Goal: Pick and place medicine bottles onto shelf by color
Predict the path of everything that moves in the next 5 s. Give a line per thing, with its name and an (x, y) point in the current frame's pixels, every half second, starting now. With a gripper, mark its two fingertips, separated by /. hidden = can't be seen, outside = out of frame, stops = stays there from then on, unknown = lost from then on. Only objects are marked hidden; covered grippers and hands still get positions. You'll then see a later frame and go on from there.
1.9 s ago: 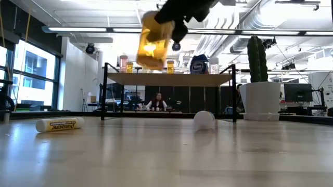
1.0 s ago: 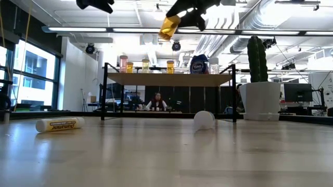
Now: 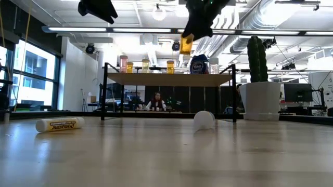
large amber pill bottle: (186, 44) (185, 60) (185, 62) stops
robot's left gripper: (113, 23)/(117, 19) (113, 25)/(117, 20) (114, 24)/(117, 19) (113, 24)/(117, 18) (112, 23)/(116, 13) (95, 28)/(100, 16) (75, 44)/(85, 34) (59, 71)/(75, 67) (48, 100)/(69, 102) (35, 119)/(55, 125) (40, 127)/(57, 133)
robot's right gripper: (183, 37)/(187, 42) (181, 54)/(184, 58) (183, 60)/(186, 63) (182, 60)/(186, 63) (182, 58)/(187, 62) (177, 39)/(183, 45) (179, 28)/(183, 34) (181, 29)/(184, 34) (183, 30)/(186, 35) (186, 32)/(188, 37) (186, 32)/(189, 37)

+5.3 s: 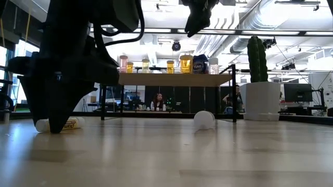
yellow and white Dramamine tube: (60, 125) (65, 125) (66, 124) (107, 76) (138, 23) (151, 6) (157, 1) hidden hidden hidden hidden
robot's left gripper: (46, 127)/(60, 133) (53, 129)/(59, 132) (51, 129)/(53, 131) (88, 85)/(90, 82) (132, 28)/(132, 21) (151, 9)/(151, 3) outside outside outside outside outside
robot's right gripper: (186, 32)/(189, 37) (186, 32)/(189, 37) (186, 32)/(189, 37) (189, 25)/(191, 31) (189, 8)/(189, 18) outside outside outside outside outside outside

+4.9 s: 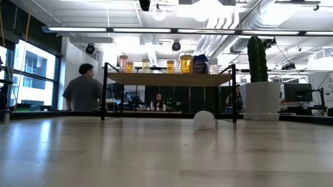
yellow and white Dramamine tube: hidden hidden hidden (173, 6) (169, 25) (165, 44) (159, 57) (158, 64) (159, 69) stops
robot's left gripper: outside outside outside (161, 16)/(164, 9) (153, 24)/(157, 18) (152, 27)/(155, 22) (149, 31)/(153, 25) stops
robot's right gripper: outside outside outside outside (175, 6)/(176, 8) (162, 36)/(163, 38) (155, 49)/(156, 51) (152, 59)/(153, 60) (154, 63)/(155, 65) (155, 65)/(156, 66) (156, 67)/(157, 68)

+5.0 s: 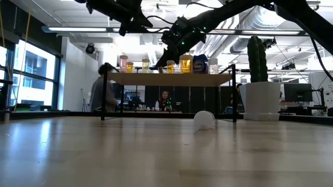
yellow and white Dramamine tube: (161, 70) (161, 70) (153, 67) (152, 68) (153, 70) (154, 70) (154, 70) (155, 70) stops
robot's right gripper: (156, 67)/(157, 68) (156, 67)/(157, 68) (149, 60)/(150, 62) (147, 62)/(148, 63) (149, 65)/(150, 66) (149, 66)/(150, 67) (150, 66)/(151, 67) (150, 67)/(151, 68) (149, 63)/(151, 65) (151, 62)/(153, 64) (151, 59)/(153, 61)

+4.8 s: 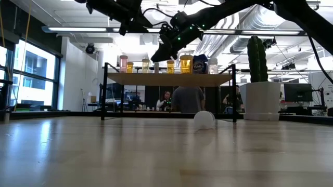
yellow and white Dramamine tube: (157, 69) (157, 69) (157, 69) (157, 69) (157, 69) (157, 69) (157, 69) (157, 69) (157, 69) (153, 63) (152, 56)
robot's left gripper: (148, 31)/(152, 27) (148, 31)/(152, 27) (148, 31)/(152, 27) (148, 31)/(152, 27) (148, 31)/(152, 27) (148, 31)/(152, 27) (148, 33)/(152, 29) (148, 33)/(151, 29) (140, 37)/(146, 35) (127, 26)/(133, 27) (122, 20)/(127, 21)
robot's right gripper: (151, 60)/(153, 61) (150, 51)/(152, 53) (158, 44)/(157, 45) (156, 52)/(155, 53) (155, 60)/(155, 61) (156, 64)/(156, 65) (155, 64)/(155, 65) (155, 64)/(156, 65) (155, 64)/(156, 66) (151, 58)/(152, 59) (150, 47)/(153, 48)

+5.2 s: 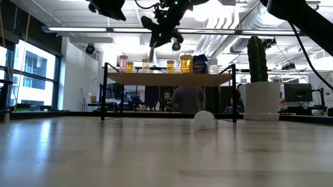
yellow and white Dramamine tube: (151, 54) (154, 61) (157, 69) stops
robot's left gripper: (120, 19)/(126, 20) (119, 21)/(125, 22) (119, 21)/(125, 22) (119, 21)/(125, 22) (119, 21)/(125, 22) (119, 21)/(125, 22) (118, 24)/(124, 25) (118, 26)/(122, 24) (119, 19)/(121, 13) (114, 20)/(116, 12) (105, 11)/(105, 1)
robot's right gripper: (150, 46)/(153, 47) (157, 54)/(160, 55) (155, 64)/(158, 64) (155, 65)/(158, 65) (153, 65)/(159, 66) (152, 60)/(158, 61) (153, 50)/(159, 51) (152, 34)/(158, 37) (160, 22)/(165, 26) (179, 11)/(183, 16) (202, 15)/(203, 20)

